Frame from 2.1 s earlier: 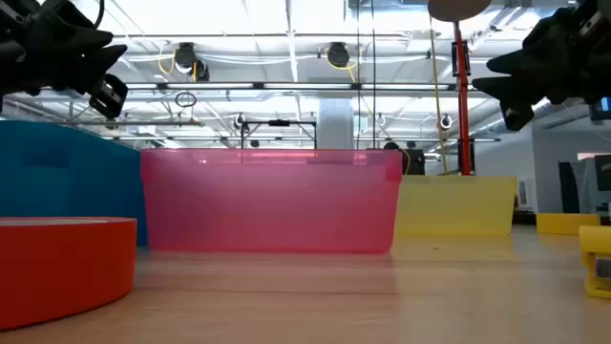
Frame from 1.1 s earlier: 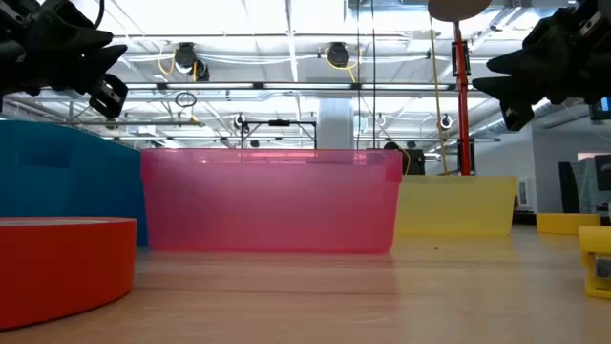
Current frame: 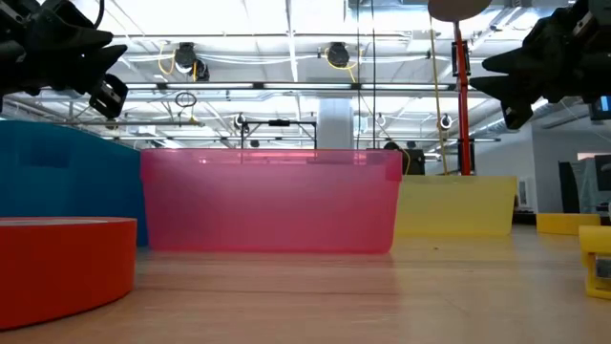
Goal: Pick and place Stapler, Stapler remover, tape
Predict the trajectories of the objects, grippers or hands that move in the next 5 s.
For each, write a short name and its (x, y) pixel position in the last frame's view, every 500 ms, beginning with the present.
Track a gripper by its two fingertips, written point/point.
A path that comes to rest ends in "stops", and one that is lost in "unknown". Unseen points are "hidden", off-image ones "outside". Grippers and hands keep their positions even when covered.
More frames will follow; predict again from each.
robot's left gripper: (122, 49)/(112, 40) (122, 50)/(112, 40) (139, 11)/(132, 1) (161, 29)/(159, 20) (154, 102)/(159, 99) (93, 151)/(101, 151) (89, 162)/(97, 164) (95, 173)/(103, 176) (83, 181)/(103, 189) (75, 195)/(91, 204) (76, 208)/(90, 217)
robot's right gripper: (480, 67)/(471, 83) (479, 67)/(471, 83) (471, 41)/(467, 58) (469, 48)/(466, 63) stops

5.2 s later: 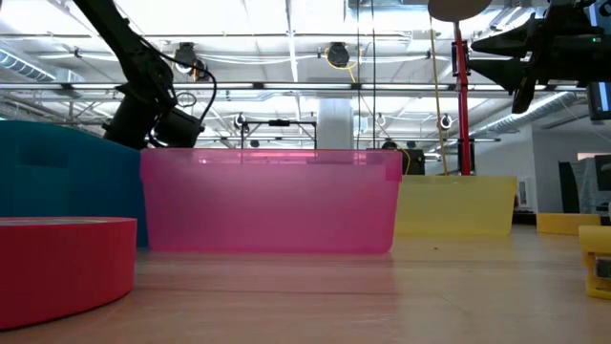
black stapler: hidden hidden hidden hidden (212, 50) (235, 48) (240, 49) (261, 46) (266, 50) (271, 54) (272, 60)
robot's left gripper: (80, 211)/(89, 217) (79, 212)/(84, 215) (72, 184)/(76, 185) (143, 136)/(147, 134) (213, 66)/(215, 62) (232, 68)/(234, 63) (232, 71)/(234, 66) (251, 64)/(254, 59) (250, 71)/(253, 66) (261, 76)/(265, 71) (258, 82)/(262, 77)
robot's right gripper: (469, 48)/(466, 63) (469, 48)/(466, 63) (469, 48)/(466, 63) (468, 43)/(465, 59) (421, 16)/(417, 30) (344, 15)/(342, 15) (315, 42)/(312, 35) (287, 61)/(281, 43) (292, 64)/(282, 45) (291, 95)/(277, 75) (287, 100)/(278, 88)

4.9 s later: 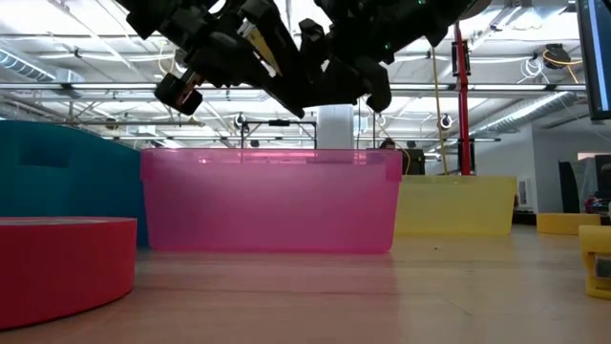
black stapler: (272, 58) (269, 66) (270, 71) (285, 82) (323, 105) (361, 127) (405, 152) (425, 166) (437, 188) (433, 202) (430, 212)
robot's left gripper: (260, 80)/(264, 75) (258, 88)/(262, 82) (259, 100)/(272, 81) (264, 104)/(273, 86) (270, 98)/(278, 80) (267, 114)/(275, 99) (266, 118)/(274, 104) (264, 122)/(273, 109) stops
robot's right gripper: (287, 101)/(276, 86) (288, 103)/(281, 93) (290, 106)/(285, 96) (302, 116)/(298, 107) (315, 126)/(310, 117) (387, 142)/(388, 140) (412, 158)/(424, 161) (426, 167)/(441, 169) (433, 193)/(451, 196) (432, 197)/(451, 200) (425, 201)/(447, 205)

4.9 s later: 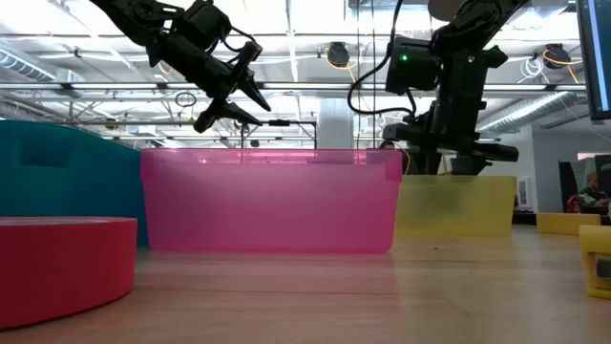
robot's left gripper: (263, 124)/(272, 112) (263, 124)/(272, 112) (266, 121)/(274, 108) (269, 118)/(274, 106) (218, 157)/(225, 155) (201, 140)/(206, 143) (185, 180)/(187, 182) (187, 185)/(187, 186) (180, 184)/(181, 187) (179, 196)/(179, 200) (177, 203)/(176, 208)
robot's right gripper: (425, 201)/(447, 205) (425, 195)/(450, 200) (435, 143)/(453, 153) (448, 94)/(455, 107) (454, 75)/(456, 93) (455, 57)/(453, 79) stops

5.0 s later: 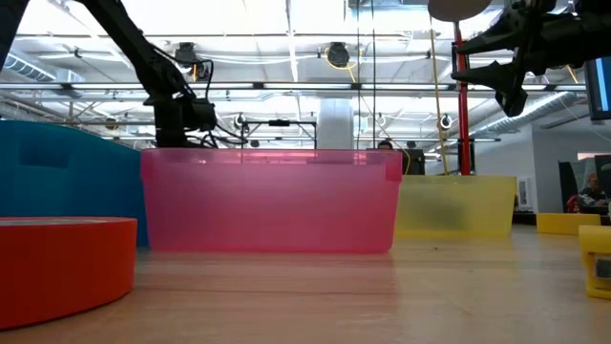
pale grey stapler: hidden hidden hidden (205, 124) (242, 86) (281, 73) (294, 72) (297, 70) (300, 69) (300, 70) (303, 76)
robot's left gripper: (177, 201)/(177, 206) (171, 214)/(169, 218) (166, 211)/(165, 213) (187, 142)/(187, 142) (223, 102)/(223, 99) (260, 96)/(260, 92) (273, 93)/(274, 88) stops
robot's right gripper: (454, 55)/(452, 76) (454, 54)/(452, 76) (454, 56)/(452, 77) (439, 30)/(436, 52) (390, 21)/(389, 35) (351, 5)/(352, 17) (331, 22)/(333, 36) (312, 30)/(313, 43) (297, 47)/(298, 58) (297, 51)/(298, 58) (299, 56)/(300, 61)

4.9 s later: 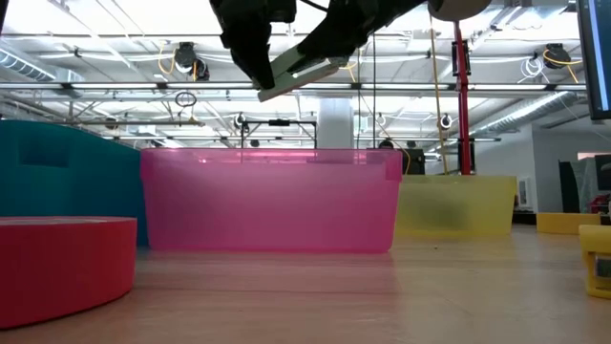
pale grey stapler: (299, 70) (334, 112) (379, 134) hidden hidden hidden hidden hidden hidden hidden hidden
robot's left gripper: (270, 94)/(270, 89) (244, 106)/(247, 103) (232, 116)/(239, 114) (230, 123)/(229, 114) (209, 90)/(206, 69) (199, 89)/(194, 63) (199, 88)/(194, 63) (199, 89)/(193, 64) (199, 89)/(195, 63) (201, 90)/(202, 64) (203, 89)/(204, 63)
robot's right gripper: (298, 53)/(299, 58) (333, 97)/(338, 98) (374, 127)/(384, 128) (372, 136)/(385, 139) (377, 170)/(391, 172) (377, 189)/(392, 191) (370, 193)/(389, 196) (393, 145)/(400, 147) (521, 122)/(522, 122) (557, 115)/(566, 114) outside

